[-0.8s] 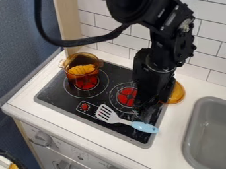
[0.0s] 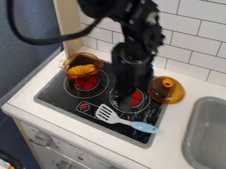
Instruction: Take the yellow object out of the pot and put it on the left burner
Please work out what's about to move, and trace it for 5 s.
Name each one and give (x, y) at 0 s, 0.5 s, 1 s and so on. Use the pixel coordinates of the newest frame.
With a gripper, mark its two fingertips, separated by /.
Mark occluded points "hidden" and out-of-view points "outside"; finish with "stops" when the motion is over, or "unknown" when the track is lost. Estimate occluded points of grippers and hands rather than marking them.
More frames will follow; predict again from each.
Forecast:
yellow toy shrimp: (82, 71) (82, 71) (82, 71) (82, 71) (82, 71) (82, 71) (82, 71) (83, 69) (84, 64) (86, 59) (107, 55)
black robot gripper: (125, 110)/(144, 92) (97, 88)/(112, 72) (86, 70)/(92, 56) (86, 66)/(83, 53) (86, 69)/(81, 56) (84, 72)/(80, 60) (84, 77)/(79, 65) (85, 76)/(81, 64) (85, 70)/(83, 60) (86, 64)/(84, 56) (105, 60)/(108, 52)

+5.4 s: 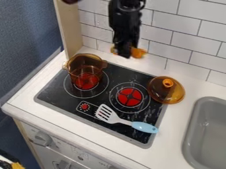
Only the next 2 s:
yellow toy shrimp: (129, 52) (140, 76) (152, 100) (151, 101) (151, 102)
amber pot lid: (166, 90) (168, 90) (169, 90) (170, 90) (171, 90)
black robot gripper: (124, 58)/(131, 50) (136, 81)/(145, 73) (148, 105)/(159, 97) (148, 99)/(163, 89) (147, 93)/(167, 80)

